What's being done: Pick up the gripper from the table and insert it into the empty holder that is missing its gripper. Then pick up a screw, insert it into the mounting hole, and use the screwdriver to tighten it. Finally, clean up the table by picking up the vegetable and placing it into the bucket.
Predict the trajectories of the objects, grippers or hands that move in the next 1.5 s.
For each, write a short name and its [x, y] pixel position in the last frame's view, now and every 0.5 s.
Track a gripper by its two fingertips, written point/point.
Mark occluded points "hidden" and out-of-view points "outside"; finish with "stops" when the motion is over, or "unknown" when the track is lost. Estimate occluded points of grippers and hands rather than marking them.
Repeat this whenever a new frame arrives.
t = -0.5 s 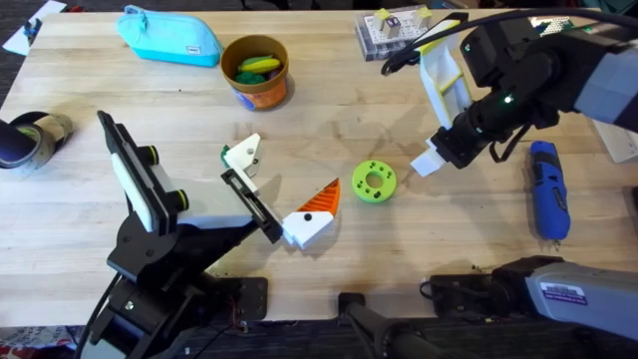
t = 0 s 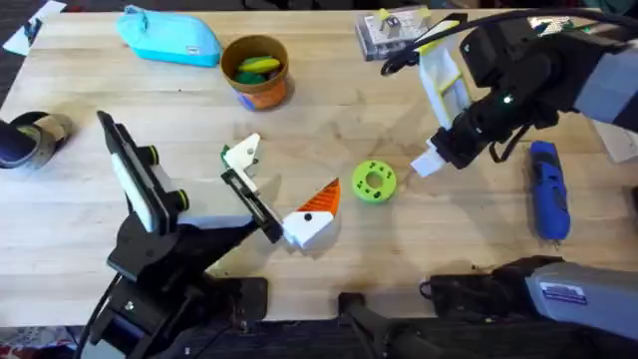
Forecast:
right gripper: [416, 171]/[423, 157] [416, 165]/[423, 155] [421, 161]/[425, 151] [426, 158]/[427, 147]

